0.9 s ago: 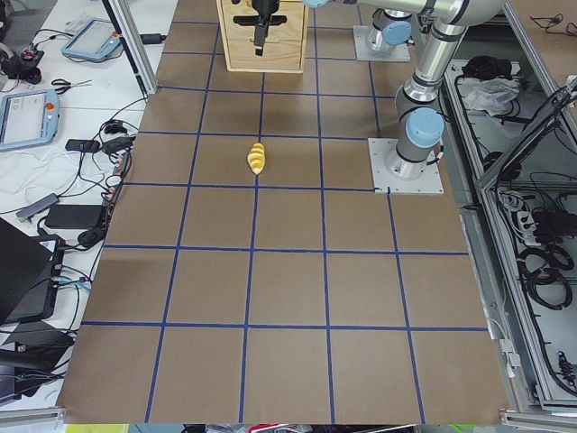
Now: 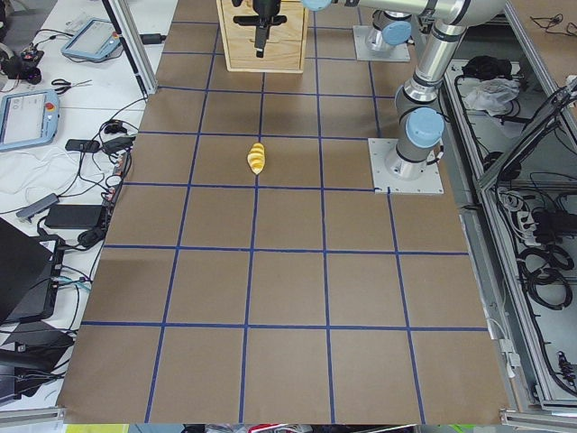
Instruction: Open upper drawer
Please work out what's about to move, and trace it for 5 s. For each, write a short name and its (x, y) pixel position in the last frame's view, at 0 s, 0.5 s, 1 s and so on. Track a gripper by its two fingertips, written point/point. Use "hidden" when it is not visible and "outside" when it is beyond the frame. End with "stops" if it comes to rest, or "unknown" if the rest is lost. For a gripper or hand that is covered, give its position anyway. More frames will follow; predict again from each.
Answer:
black two-finger gripper: (260, 57)/(260, 52) (260, 59)/(260, 54) (259, 60)/(259, 56) (255, 60)/(255, 56) (256, 50)/(256, 45) (256, 44)/(256, 39) (257, 43)/(257, 39) (258, 42)/(258, 38) (258, 46)/(258, 42) (258, 50)/(258, 45) (257, 53)/(257, 49)

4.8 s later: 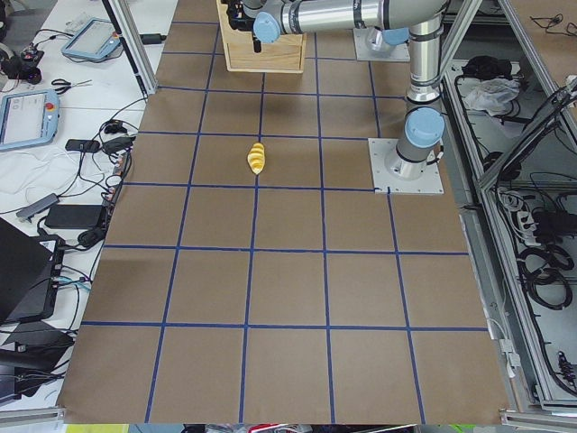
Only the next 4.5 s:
wooden drawer with black handle: (262, 13) (262, 19) (262, 26) (261, 33) (261, 38) stops
black two-finger gripper: (258, 51)/(258, 47) (255, 58)/(255, 53) (253, 64)/(253, 60) (252, 71)/(252, 66) (252, 76)/(252, 71) (255, 71)/(255, 67) (258, 67)/(258, 63) (257, 62)/(257, 58) (256, 57)/(256, 53) (256, 54)/(256, 50)

